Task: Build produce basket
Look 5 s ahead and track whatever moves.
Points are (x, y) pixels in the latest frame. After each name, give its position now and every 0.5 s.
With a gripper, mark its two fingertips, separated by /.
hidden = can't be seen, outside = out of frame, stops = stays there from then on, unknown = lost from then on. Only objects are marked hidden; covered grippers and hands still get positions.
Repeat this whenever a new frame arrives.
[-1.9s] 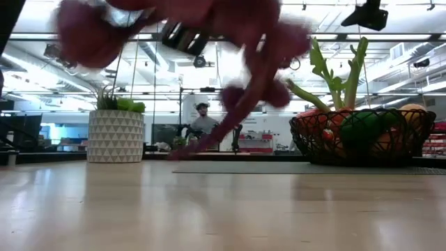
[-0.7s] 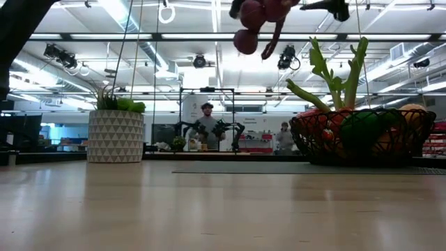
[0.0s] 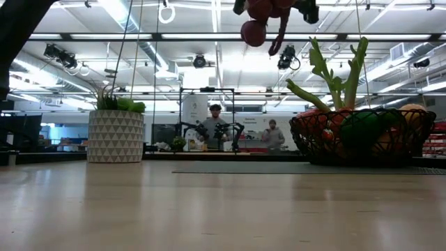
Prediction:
purple grape bunch: (268, 4) (269, 7) (286, 21) (329, 36) (337, 17) (372, 43) (396, 68) (378, 70) (354, 79) stops
robot's left gripper: outside outside outside outside outside outside outside stops
robot's right gripper: outside/(273, 5) outside/(277, 5) outside/(282, 5) (319, 23)/(325, 32) outside/(342, 4) (355, 28)/(363, 35) (373, 58)/(380, 61) (361, 69)/(362, 72) (354, 69)/(358, 75) (355, 47)/(366, 63) (379, 32)/(394, 56)

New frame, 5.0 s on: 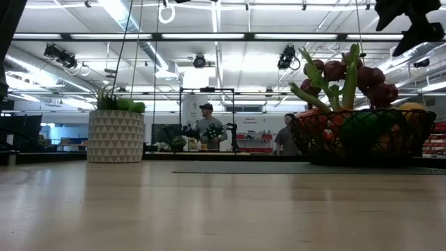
robot's left gripper: (217, 3)/outside outside (228, 7)/outside (232, 8)/outside (232, 7)/outside (232, 7)/outside (232, 7)/outside (220, 14)/outside (206, 19)/outside (211, 16)/outside (217, 1)/outside
robot's right gripper: (377, 32)/(392, 56) (385, 27)/(402, 54) (413, 10)/(435, 43) (416, 4)/(444, 36) outside/(445, 32) outside/(418, 24) outside outside outside outside outside

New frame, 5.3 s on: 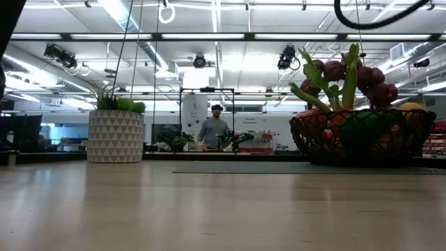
purple grape bunch: (353, 79) (353, 79) (353, 79) (353, 79) (353, 79) (353, 79) (353, 79) (353, 80) (348, 83) (341, 92) (339, 98)
dark green vegetable: hidden hidden hidden hidden hidden hidden hidden (403, 67) (379, 76) (363, 91) (360, 104)
leafy green stalks: (329, 86) (329, 86) (329, 86) (329, 86) (329, 86) (329, 86) (329, 86) (329, 86) (327, 87) (323, 91) (321, 93)
robot's right gripper: outside outside outside outside outside outside (438, 81)/outside (394, 73)/(405, 75) (369, 80)/(379, 82) (354, 90)/(364, 92) (351, 105)/(361, 105)

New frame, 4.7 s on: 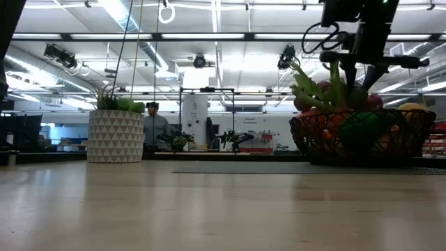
dark green vegetable: (356, 97) (363, 104) (372, 105) (375, 105) stops
robot's right gripper: (351, 97)/(360, 98) (353, 105)/(365, 105) (352, 85)/(372, 88) (385, 48)/(407, 59) outside outside outside outside outside outside outside

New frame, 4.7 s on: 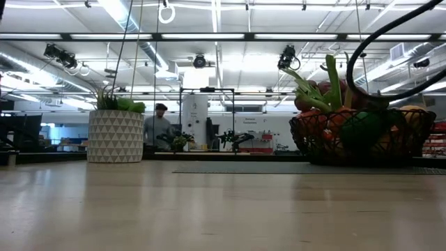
orange-red carrot: hidden hidden hidden hidden hidden (376, 67) (369, 83) (357, 98) (353, 103) (351, 107) (351, 107)
robot's right gripper: outside outside outside (437, 49)/outside (376, 56)/(387, 59) (369, 70)/(381, 71) (362, 85)/(374, 85) (344, 88)/(365, 89) (340, 72)/(362, 76) (303, 19)/(314, 33) outside

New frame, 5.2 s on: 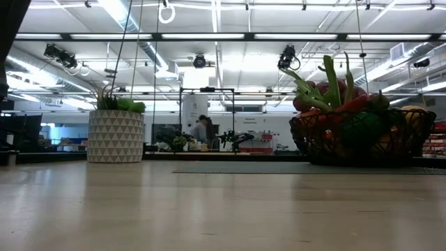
dark green vegetable: (376, 104) (376, 104) (376, 104) (376, 104) (379, 108) (384, 113) stops
robot's left gripper: outside outside outside outside outside outside outside outside outside (111, 30)/(110, 30) (113, 54)/(113, 53)
robot's right gripper: outside outside outside (350, 18)/(350, 19) (344, 41)/(343, 42) (349, 39)/(348, 40) (356, 42)/(356, 43) stops

